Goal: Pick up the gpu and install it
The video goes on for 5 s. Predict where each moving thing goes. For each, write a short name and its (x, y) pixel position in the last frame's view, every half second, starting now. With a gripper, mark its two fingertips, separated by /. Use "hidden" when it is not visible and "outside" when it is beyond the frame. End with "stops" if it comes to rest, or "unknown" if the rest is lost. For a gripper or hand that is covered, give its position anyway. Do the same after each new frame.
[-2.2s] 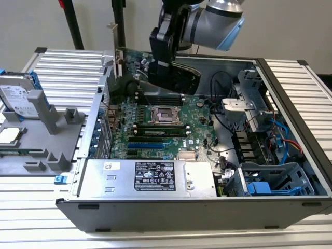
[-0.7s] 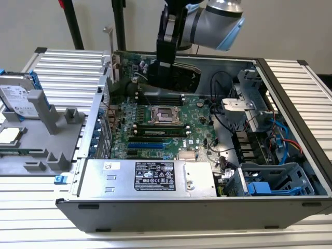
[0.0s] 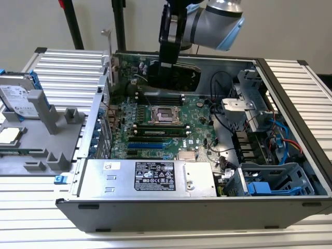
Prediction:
graphics card: (154, 73) (154, 73) (154, 74) (154, 74) (154, 75) (155, 77) (156, 79) (157, 80) stops
robot gripper: (166, 78)/(167, 71) (167, 78)/(167, 71) (167, 78)/(167, 72) (168, 78)/(168, 72) (168, 79)/(168, 73) (169, 81)/(168, 74) (170, 83)/(169, 76) (170, 84)/(170, 78) (170, 84)/(170, 78) stops

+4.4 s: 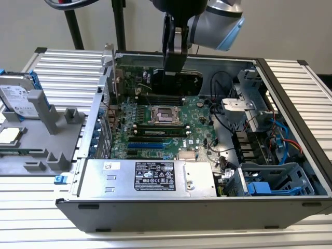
graphics card: (157, 81) (156, 83) (156, 84) (156, 84) (156, 85) (156, 86) (156, 87) (156, 88) (156, 89) stops
robot gripper: (170, 85)/(170, 78) (170, 87)/(169, 80) (170, 88)/(169, 82) (170, 88)/(169, 82) (170, 89)/(169, 83) (169, 90)/(169, 84) (169, 91)/(169, 85) (169, 92)/(169, 86) (169, 93)/(169, 87) stops

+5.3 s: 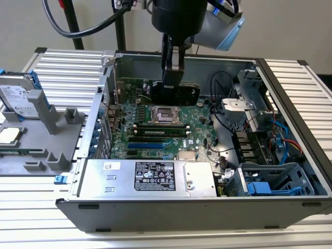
graphics card: (155, 92) (155, 93) (155, 94) (155, 95) (155, 96) (155, 97) (155, 98) (156, 100) (157, 101) stops
robot gripper: (168, 96)/(168, 90) (168, 97)/(168, 91) (168, 98)/(168, 92) (168, 99)/(168, 93) (168, 101)/(168, 94) (168, 101)/(168, 95) (168, 103)/(168, 96) (168, 104)/(168, 98) (169, 105)/(169, 98) stops

